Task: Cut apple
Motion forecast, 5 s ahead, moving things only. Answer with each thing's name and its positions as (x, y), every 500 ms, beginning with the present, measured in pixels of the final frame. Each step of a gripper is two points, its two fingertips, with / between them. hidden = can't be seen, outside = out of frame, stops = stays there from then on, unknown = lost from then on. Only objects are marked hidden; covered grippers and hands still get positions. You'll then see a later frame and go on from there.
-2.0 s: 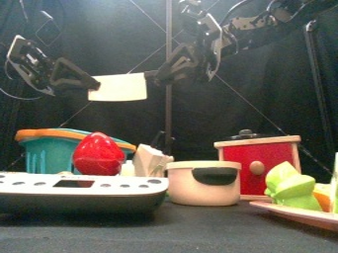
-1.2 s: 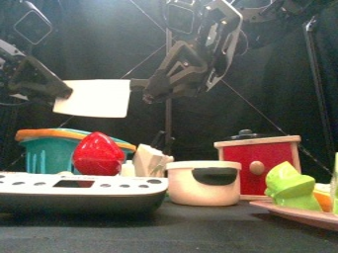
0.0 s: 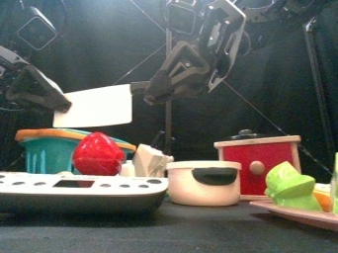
toy cleaver with white blade: (101, 104) (100, 106) (100, 110) (100, 110) (100, 110) (100, 110) (101, 111) (102, 112) (102, 113) (103, 103) (103, 106)
left gripper: (68, 109)/(71, 106) (68, 109)/(71, 106) (68, 114)/(71, 110) (67, 114)/(71, 110) (67, 114)/(70, 110) (68, 114)/(71, 110) (68, 114)/(72, 110) (69, 113)/(72, 110) (70, 112)/(73, 108) (72, 101)/(75, 98) (72, 105)/(75, 102)
right gripper: (149, 102)/(145, 99) (148, 105)/(145, 101) (149, 110)/(145, 106) (149, 110)/(145, 106) (149, 110)/(145, 106) (149, 111)/(145, 107) (149, 112)/(145, 108) (149, 114)/(145, 110) (149, 118)/(145, 114) (150, 109)/(146, 105) (150, 110)/(146, 106)

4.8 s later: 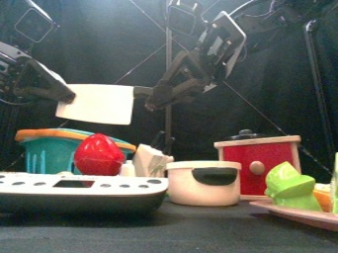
toy cleaver with white blade: (103, 103) (104, 109) (103, 113) (102, 111) (102, 113) (102, 114) (103, 116) (104, 118) (108, 110) (111, 106) (111, 106)
red toy apple: (99, 155) (98, 155) (98, 156) (99, 156) (99, 156) (100, 156) (109, 157) (118, 159) (124, 159) (120, 158) (116, 157)
left gripper: (72, 100)/(76, 97) (71, 113)/(74, 109) (71, 114)/(74, 110) (71, 113)/(74, 109) (71, 114)/(74, 110) (71, 115)/(74, 111) (71, 118)/(74, 114) (72, 120)/(75, 117) (79, 110)/(82, 107) (85, 102)/(88, 99) (86, 100)/(88, 97)
right gripper: (150, 109)/(146, 105) (149, 111)/(146, 107) (149, 114)/(146, 110) (149, 114)/(145, 109) (149, 116)/(145, 111) (149, 116)/(145, 112) (149, 117)/(145, 113) (149, 118)/(145, 114) (151, 114)/(147, 110) (152, 113)/(149, 109) (152, 116)/(149, 113)

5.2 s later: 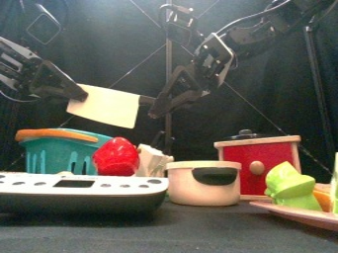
toy cleaver with white blade: (111, 106) (112, 112) (109, 111) (111, 114) (113, 118) (114, 120) (114, 123) (113, 128) (113, 135) (114, 139) (115, 140)
left gripper: (86, 99)/(88, 96) (87, 107)/(89, 104) (81, 112)/(84, 109) (83, 118)/(85, 115) (84, 123)/(86, 120) (84, 127)/(87, 124) (84, 130)/(87, 127) (84, 135)/(86, 132) (83, 141)/(86, 138) (84, 145)/(86, 142) (85, 146)/(88, 143)
right gripper: (153, 117)/(149, 114) (154, 119)/(151, 115) (150, 111)/(147, 107) (150, 111)/(147, 107) (150, 111)/(147, 107) (151, 113)/(148, 109) (151, 115)/(148, 112) (152, 121)/(149, 117) (154, 128)/(151, 125) (156, 134)/(153, 130) (158, 137)/(155, 133)

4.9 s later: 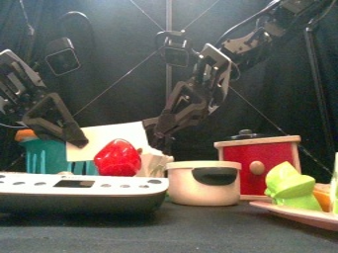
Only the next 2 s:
toy cleaver with white blade: (115, 140) (115, 142) (115, 143) (115, 157) (115, 154)
left gripper: (85, 146)/(88, 143) (85, 147)/(88, 144) (84, 149)/(87, 146) (88, 159)/(90, 156) (88, 154)/(91, 151)
right gripper: (158, 137)/(155, 133) (157, 138)/(154, 135) (156, 138)/(153, 135) (164, 161)/(160, 157) (164, 158)/(160, 154)

